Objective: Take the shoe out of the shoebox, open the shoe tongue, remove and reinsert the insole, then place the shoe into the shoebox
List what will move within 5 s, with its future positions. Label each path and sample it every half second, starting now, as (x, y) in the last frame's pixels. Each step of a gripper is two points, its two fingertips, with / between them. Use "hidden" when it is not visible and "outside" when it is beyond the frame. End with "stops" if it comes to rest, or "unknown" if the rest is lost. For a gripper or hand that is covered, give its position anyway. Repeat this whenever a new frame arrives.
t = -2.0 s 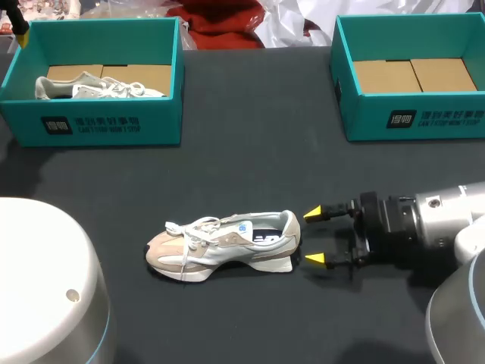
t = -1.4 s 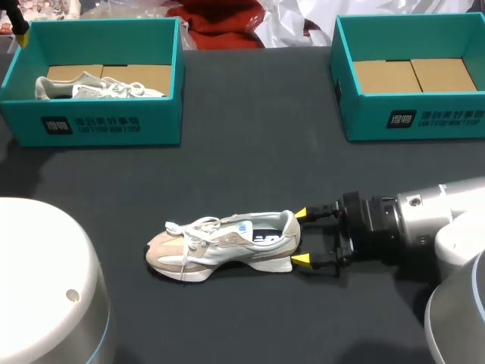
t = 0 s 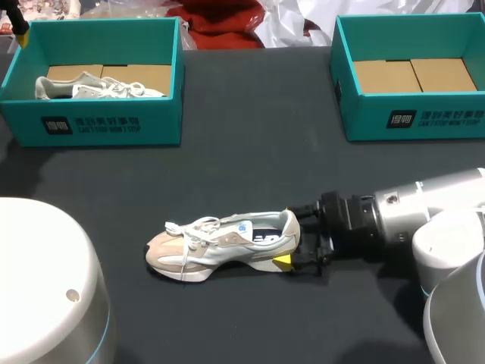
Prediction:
robot's left gripper: (20, 45)/outside (20, 45)/outside (20, 45)/outside (20, 45)/outside (61, 71)/(15, 77) (61, 72)/(20, 86) (75, 93)/(38, 111) (91, 114)/(74, 138) (105, 118)/(112, 140) (121, 141)/(146, 165) (123, 140)/(150, 165)
robot's right gripper: (274, 262)/(273, 227) (267, 265)/(266, 230) stops

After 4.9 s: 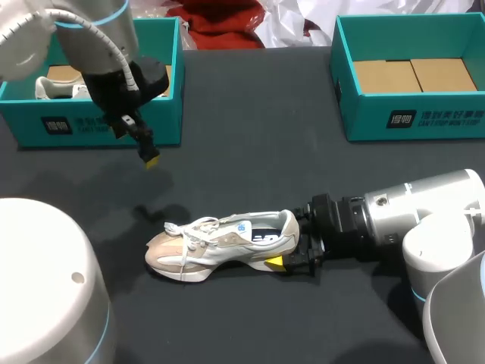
robot's left gripper: (123, 139)/(149, 164) (136, 173)/(177, 187) (160, 203)/(208, 208) (179, 211)/(227, 214) (188, 217)/(236, 219) (208, 219)/(254, 220) (216, 221)/(259, 225) (215, 228)/(256, 234) (204, 233)/(243, 240) (205, 233)/(237, 239) (207, 231)/(233, 236)

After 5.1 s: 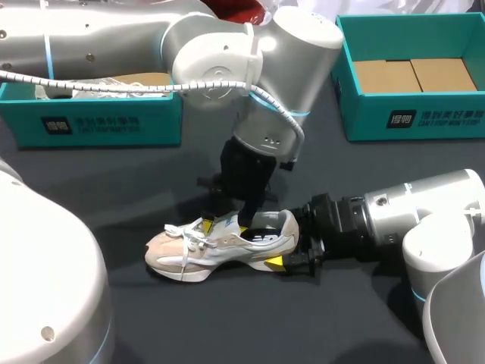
robot's left gripper: (208, 231)/(231, 235) (212, 226)/(220, 228) (205, 227)/(206, 228) (170, 232)/(172, 232) (160, 239)/(162, 238) (140, 243)/(157, 241) (133, 244)/(155, 244) (149, 223)/(171, 224) (156, 206)/(181, 209) (171, 197)/(191, 202) (193, 194)/(193, 194)

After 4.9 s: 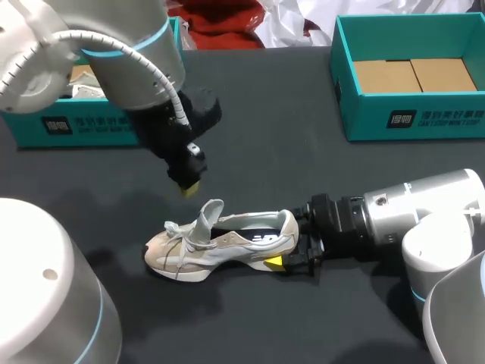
robot's left gripper: (190, 193)/(190, 193) (199, 187)/(199, 187) (208, 182)/(208, 182) (210, 181)/(210, 181) (224, 196)/(224, 196) (231, 198)/(231, 198) (247, 217)/(247, 217) (249, 219)/(249, 219) (254, 222)/(254, 223) (259, 236)/(259, 236) (260, 238)/(260, 238)

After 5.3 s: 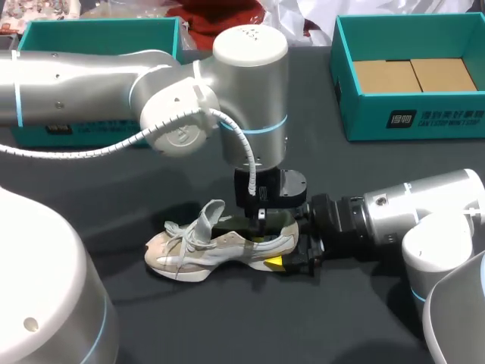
blue and black insole: (224, 246) (224, 246) (224, 246) (224, 246) (224, 246) (224, 245) (224, 243) (224, 238) (224, 232) (231, 228) (243, 226)
robot's left gripper: (258, 242)/(258, 242) (245, 250)/(245, 250) (238, 256)/(238, 256) (238, 244)/(236, 261) (237, 239)/(237, 255) (237, 243)/(237, 245) (232, 248)/(232, 249) (231, 242)/(231, 243) (227, 232)/(227, 233) (242, 224)/(242, 225) (253, 215)/(254, 228)

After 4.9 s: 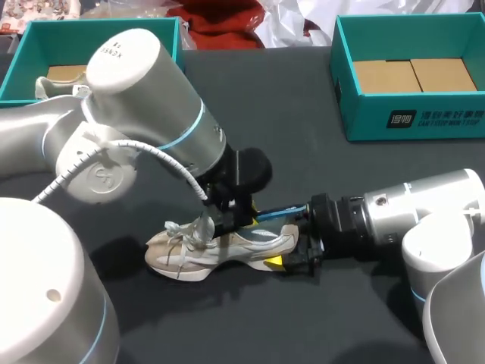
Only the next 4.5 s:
blue and black insole: (242, 226) (244, 228) (245, 229) (246, 229) (248, 227) (253, 218) (262, 200) (267, 184) (269, 160) (268, 123)
robot's left gripper: (253, 218)/(253, 225) (252, 210)/(254, 242) (256, 210)/(257, 239) (260, 213)/(262, 237) (268, 220)/(269, 228) (278, 212)/(278, 215) (288, 191)/(288, 194) (293, 173)/(293, 176) (306, 139)/(306, 141) (292, 111)/(292, 113)

